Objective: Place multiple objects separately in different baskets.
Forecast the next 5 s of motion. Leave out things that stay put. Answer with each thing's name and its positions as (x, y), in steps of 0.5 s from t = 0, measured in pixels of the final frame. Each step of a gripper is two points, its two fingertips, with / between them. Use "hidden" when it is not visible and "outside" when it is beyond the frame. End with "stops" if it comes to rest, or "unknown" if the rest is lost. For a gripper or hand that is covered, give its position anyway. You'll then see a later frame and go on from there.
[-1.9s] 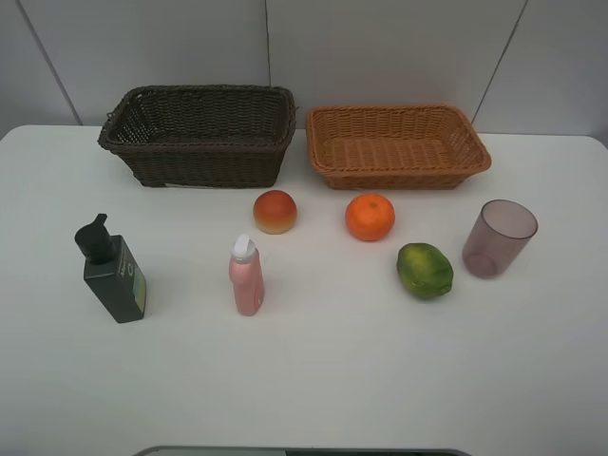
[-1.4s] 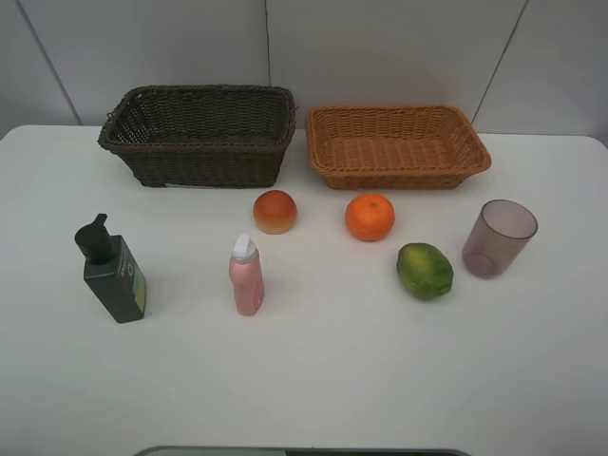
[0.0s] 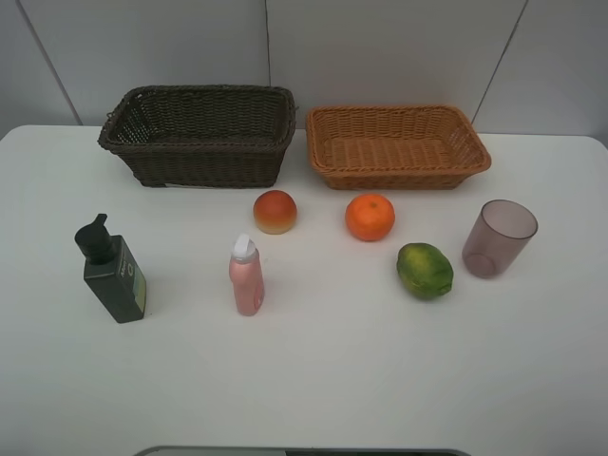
left gripper: outside outside (0, 228)/(37, 220) (31, 237)/(96, 230) (56, 248)/(136, 240) (70, 261)/(147, 250) (78, 265)/(153, 254) (83, 267)/(158, 256) (86, 269)/(159, 259) (94, 268)/(146, 264) (94, 269)/(139, 266)

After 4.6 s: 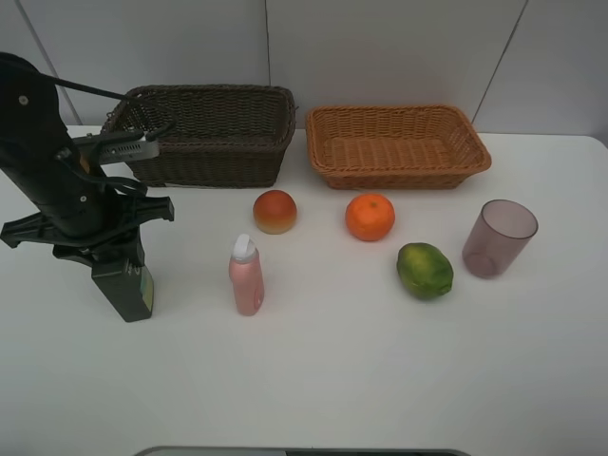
dark green pump bottle: (119, 271) (115, 272) (99, 218) (92, 139) (106, 59) (165, 59) (159, 104) (170, 111) (176, 114) stops
left gripper: (97, 268)/(142, 265) (92, 267)/(138, 265) (69, 207)/(123, 205) (58, 123)/(117, 122) (71, 38)/(129, 41) (143, 47)/(181, 51) (138, 93)/(173, 97) (146, 101)/(184, 104) (139, 92)/(187, 96) (127, 67)/(188, 72) (137, 72)/(204, 86)

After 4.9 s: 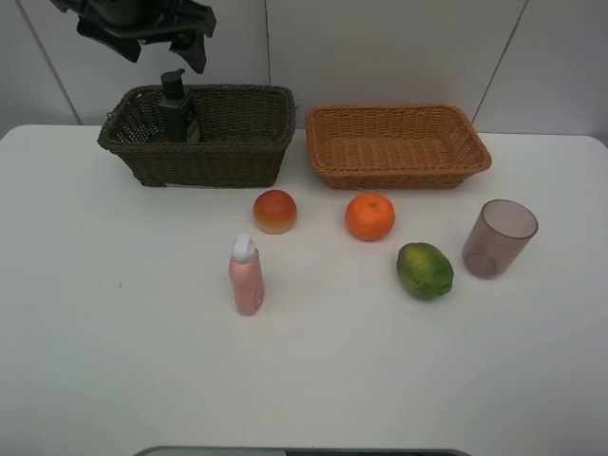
pink bottle with white cap: (246, 276) (246, 276) (246, 276) (246, 276) (246, 276) (246, 276) (246, 276) (246, 276) (246, 276) (247, 277) (236, 222)
left gripper: (135, 62)/(201, 73) (144, 104)/(212, 127) (159, 165)/(225, 188) (185, 211)/(253, 233) (197, 234)/(264, 258) (207, 242)/(272, 266) (216, 255)/(280, 278) (222, 264)/(284, 286) (228, 271)/(273, 288) (232, 274)/(264, 288) (219, 217)/(251, 229)

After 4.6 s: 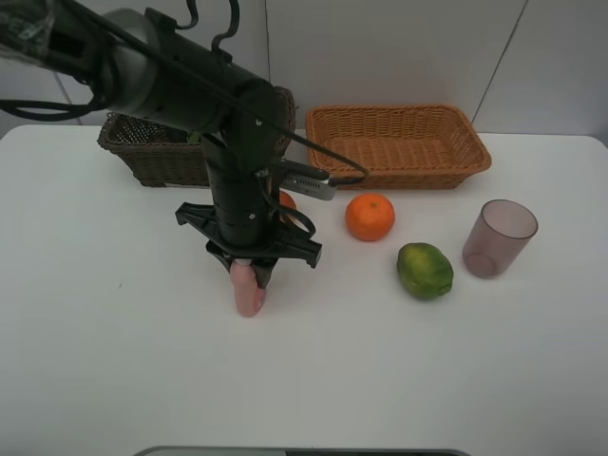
pink bottle with white cap: (247, 277) (231, 200) (215, 122) (214, 98) (223, 108) (226, 121) stops
left gripper: (233, 274)/(262, 288) (214, 194)/(247, 206) (195, 115)/(232, 124) (195, 92)/(230, 99) (208, 105)/(236, 111) (211, 117)/(240, 124) (195, 112)/(249, 119) (135, 81)/(199, 87) (70, 53)/(130, 59) (0, 46)/(9, 52) outside

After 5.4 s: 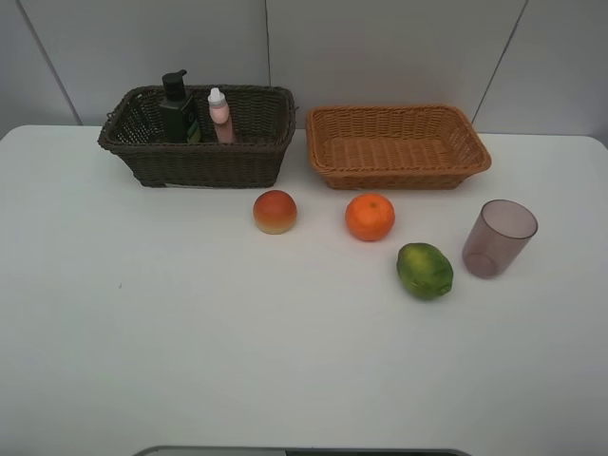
right gripper: outside outside outside outside outside outside outside outside (541, 176)/(606, 171) (471, 183)/(539, 174) (390, 221)/(457, 201)

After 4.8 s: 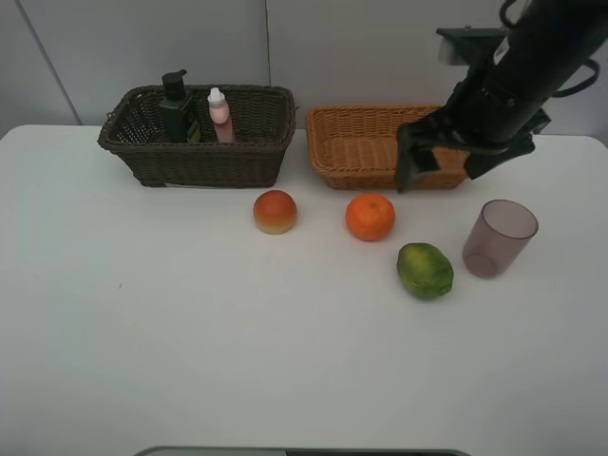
green lime: (425, 271) (425, 271) (425, 271) (425, 271) (425, 265) (426, 243) (427, 221) (426, 188) (427, 109) (424, 124) (421, 130)
right gripper: (401, 191)/(470, 178) (379, 254)/(443, 227) (382, 280)/(440, 250) (386, 288)/(442, 256) (389, 288)/(444, 256) (392, 266)/(446, 234) (396, 243)/(447, 212) (394, 208)/(446, 179) (397, 121)/(446, 106) (401, 126)/(445, 120) (393, 130)/(445, 123)

